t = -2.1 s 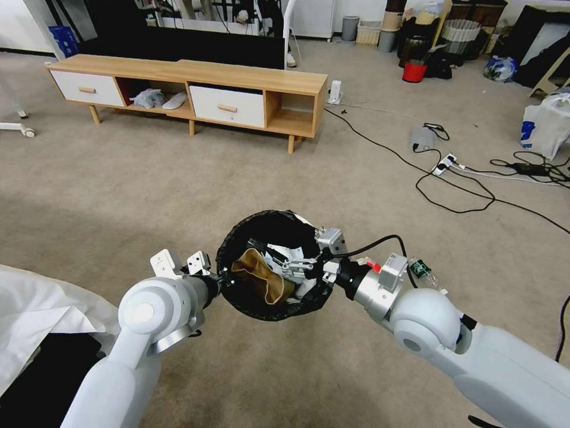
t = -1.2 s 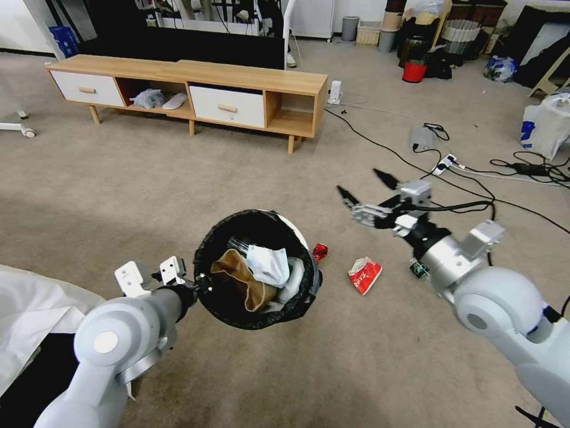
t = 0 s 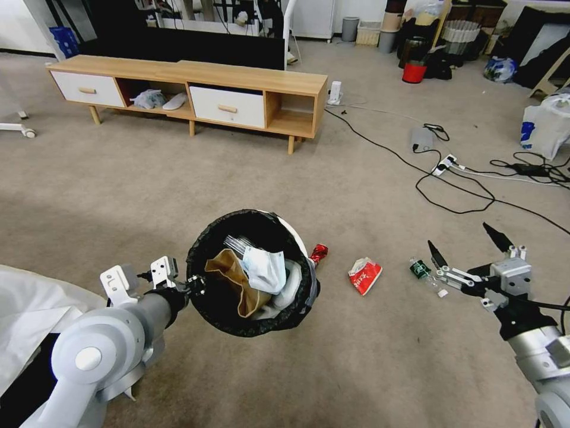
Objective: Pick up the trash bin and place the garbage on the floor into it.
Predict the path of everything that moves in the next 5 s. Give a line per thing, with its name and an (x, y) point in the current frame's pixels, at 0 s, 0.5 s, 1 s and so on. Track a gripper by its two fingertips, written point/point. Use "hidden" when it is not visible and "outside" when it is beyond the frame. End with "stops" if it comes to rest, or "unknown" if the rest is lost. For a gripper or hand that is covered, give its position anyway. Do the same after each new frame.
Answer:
clear plastic bottle with green label: (427, 276) (427, 276) (427, 276) (427, 276) (427, 276) (430, 284) (431, 287) (438, 301) (444, 316) (456, 341) (462, 355)
crushed red paper cup: (364, 275) (364, 275) (364, 275) (364, 275) (364, 276) (367, 283) (367, 286) (371, 300) (374, 314) (381, 339) (384, 353)
robot's right gripper: (488, 229)/(432, 245) (504, 240)/(445, 253) (504, 239)/(445, 252) (500, 240)/(442, 252) (502, 240)/(443, 253) (505, 240)/(446, 252) (504, 240)/(446, 252) (502, 239)/(445, 252) (503, 239)/(446, 251) (502, 240)/(445, 252) (502, 244)/(445, 256)

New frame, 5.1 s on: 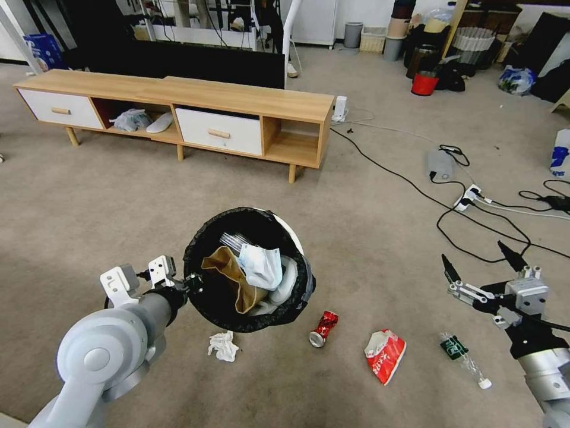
trash bin with black liner: (249, 269) (250, 273) (250, 273) (247, 274) (242, 277) (239, 281) (238, 285) stops
clear plastic bottle with green label: (463, 358) (463, 358) (463, 358) (463, 358) (463, 358) (463, 358) (468, 346) (486, 307) (498, 260) (495, 241) (496, 239)
robot's left gripper: (203, 275)/(204, 275) (203, 277)/(203, 277) (205, 274)/(205, 274) (198, 278)/(198, 278) (192, 281)/(192, 281) (193, 286)/(193, 286) stops
robot's right gripper: (501, 246)/(445, 258) (500, 255)/(450, 267) (488, 275)/(446, 284) (480, 301)/(446, 312) (504, 328)/(467, 337) (487, 346)/(452, 350) (470, 361)/(437, 364) (471, 353)/(438, 358) (484, 337)/(449, 343) (507, 328)/(470, 334) (491, 330)/(455, 335)

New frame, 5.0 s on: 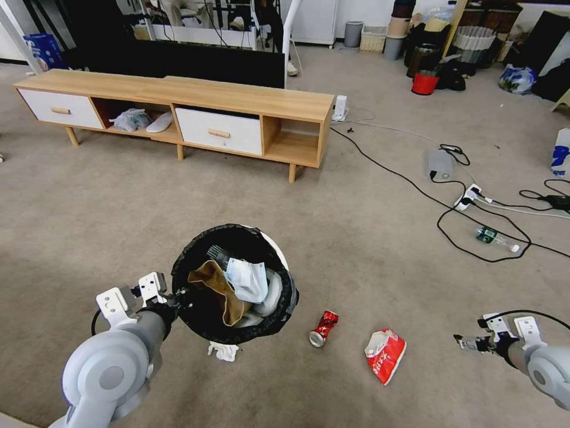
crushed red paper cup: (385, 355) (385, 355) (385, 355) (385, 355) (385, 354) (384, 350) (380, 343) (376, 344) stops
robot's right gripper: (491, 330)/(455, 335) (487, 334)/(451, 339) (475, 337)/(441, 341) (464, 338)/(430, 342) (439, 340)/(407, 342) (421, 343)/(392, 341) (406, 342)/(378, 339) (402, 341)/(373, 338) (399, 340)/(371, 336) (396, 339)/(368, 335) (393, 339)/(365, 335)

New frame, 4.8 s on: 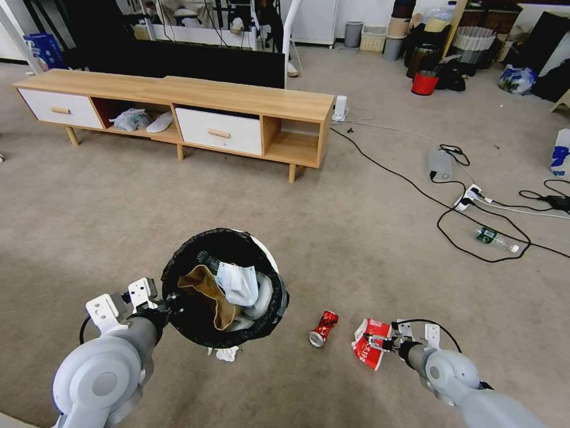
crushed red paper cup: (371, 343) (371, 343) (369, 341) (367, 339) (363, 336) (362, 335) (365, 335) (371, 333) (383, 328) (398, 318) (414, 307)
robot's left gripper: (180, 293)/(180, 293) (181, 293)/(181, 293) (180, 292)/(181, 292) (180, 292)/(180, 291) (180, 291)/(180, 291) (181, 292)/(181, 292) (180, 290)/(181, 290) (183, 290)/(183, 290) (184, 290)/(184, 290) (185, 290)/(185, 290) (191, 287)/(191, 287)
robot's right gripper: (393, 338)/(365, 334) (393, 338)/(365, 334) (389, 336)/(362, 332) (386, 336)/(358, 332) (382, 334)/(355, 331) (380, 334)/(353, 331) (369, 331)/(356, 329) (368, 329)/(366, 329) (376, 327)/(376, 327) (385, 320)/(385, 320) (406, 305)/(406, 305)

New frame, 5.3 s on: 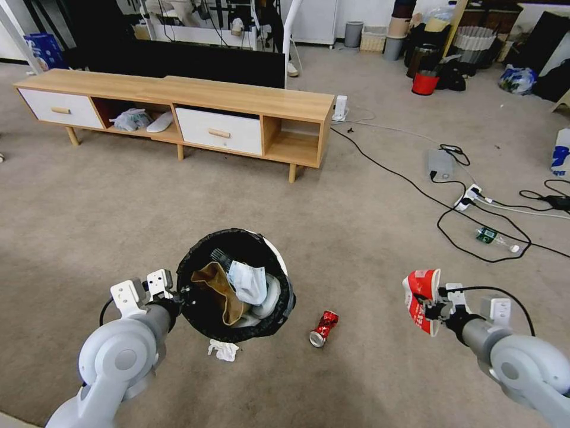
trash bin with black liner: (236, 285) (242, 289) (248, 293) (260, 295) (278, 290) (296, 285) (314, 278) (331, 272) (335, 276) stops
crushed red paper cup: (423, 300) (418, 267) (413, 234) (398, 206) (381, 189) (364, 189) (349, 214) (334, 238) (331, 251) (330, 263) (331, 269)
robot's left gripper: (192, 287)/(192, 287) (196, 289)/(197, 289) (201, 292)/(202, 292) (210, 294)/(210, 294) (222, 287)/(222, 287) (259, 284)/(259, 284) (283, 279)/(283, 279) (282, 273)/(283, 273) (284, 275)/(285, 275) (286, 281)/(286, 281) (290, 278)/(290, 278)
robot's right gripper: (417, 293)/(417, 293) (424, 269)/(424, 269) (412, 232)/(412, 232) (382, 195)/(382, 195) (371, 173)/(371, 173) (346, 189)/(346, 189) (332, 212)/(332, 212) (325, 234)/(325, 234) (321, 250)/(321, 250) (322, 262)/(322, 262) (324, 268)/(324, 268)

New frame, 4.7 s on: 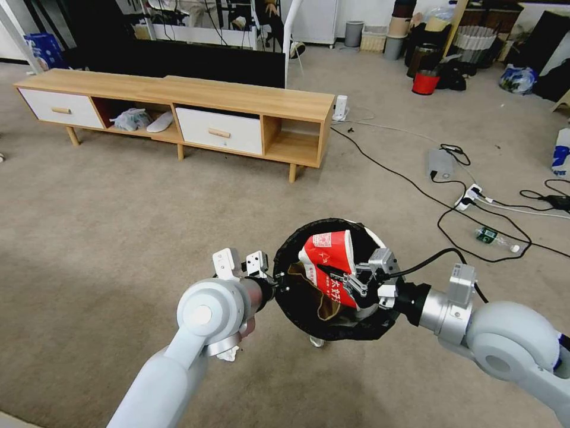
crushed red paper cup: (330, 267) (332, 271) (333, 272) (335, 271) (327, 271) (320, 272) (318, 273) (317, 269) (320, 262) (323, 256) (322, 256)
robot's left gripper: (289, 280)/(289, 280) (290, 276)/(290, 276) (289, 277)/(289, 277) (289, 279)/(289, 279) (293, 278)/(293, 278) (292, 275)/(293, 275) (289, 277)/(289, 276) (289, 273)/(290, 273) (287, 268)/(287, 268) (281, 268)/(281, 267) (281, 267)/(281, 266)
robot's right gripper: (322, 265)/(322, 265) (325, 270)/(325, 270) (328, 271)/(328, 272) (330, 270)/(329, 270) (332, 267)/(326, 273) (335, 262)/(318, 278) (336, 262)/(318, 278) (332, 259)/(320, 269) (334, 258)/(327, 263) (340, 250)/(332, 255) (337, 247)/(329, 252)

